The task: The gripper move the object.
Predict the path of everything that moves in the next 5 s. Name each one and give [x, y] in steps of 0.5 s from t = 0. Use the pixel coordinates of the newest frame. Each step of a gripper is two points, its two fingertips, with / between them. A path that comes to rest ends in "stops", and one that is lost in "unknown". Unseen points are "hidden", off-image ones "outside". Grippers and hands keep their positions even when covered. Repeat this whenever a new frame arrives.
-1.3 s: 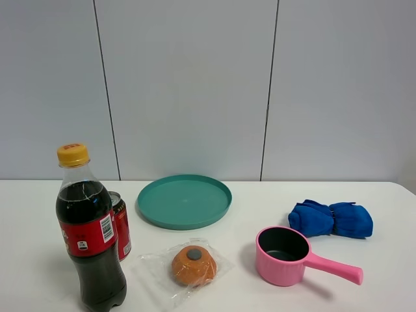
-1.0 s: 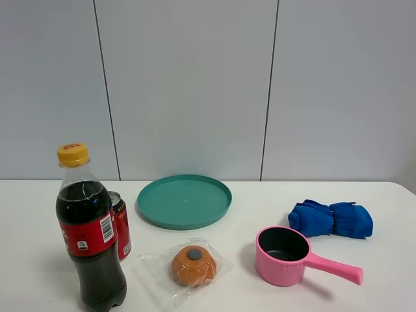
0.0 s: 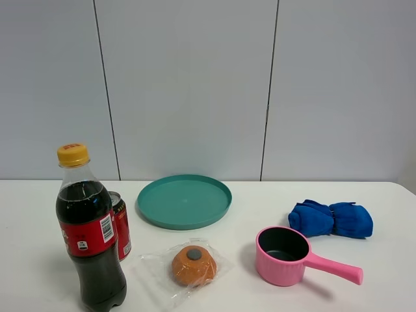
black robot gripper: outside outside outside outside outside [88, 13]/[144, 25] [58, 40]/[123, 47] [45, 64]/[114, 67] [29, 105]/[105, 100] [79, 166]/[152, 143] [107, 188]/[155, 203]

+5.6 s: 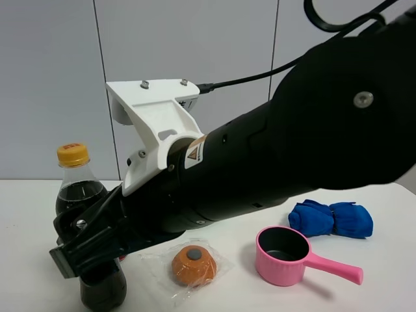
cola bottle with yellow cap: [90, 233] [90, 233] [90, 233] [90, 233] [90, 233] [89, 233] [85, 234] [79, 237] [79, 240] [74, 192] [103, 144]
black robot gripper: [62, 239]/[120, 244] [67, 259]/[127, 253] [68, 268]/[127, 259] [62, 261]/[121, 251] [52, 254]/[114, 244] [39, 253]/[107, 239] [39, 255]/[103, 240] [47, 251]/[100, 241] [50, 251]/[101, 242] [40, 189]/[96, 184] [70, 139]/[125, 134]

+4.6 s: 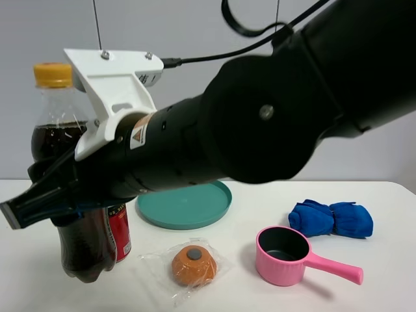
cola bottle with yellow cap: [73, 179] [110, 135] [148, 91] [199, 77] [187, 106] [182, 146] [191, 157] [192, 158] [194, 158] [196, 159] [197, 159]
black robot gripper: [37, 173]/[94, 169] [78, 131]/[132, 126] [118, 89]/[170, 83] [174, 77]/[218, 73] [168, 108]/[202, 105] [165, 147]/[196, 144] [175, 159]/[205, 155] [176, 159]/[206, 156] [170, 128]/[207, 124] [162, 93]/[208, 87] [157, 41]/[212, 37]

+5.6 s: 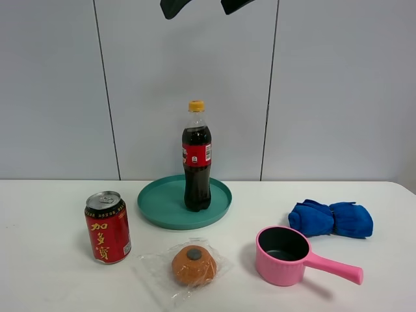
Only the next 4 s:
black robot gripper: [167, 16]/[226, 11] [262, 27]/[313, 18] [318, 35]/[372, 26] outside outside outside outside outside outside

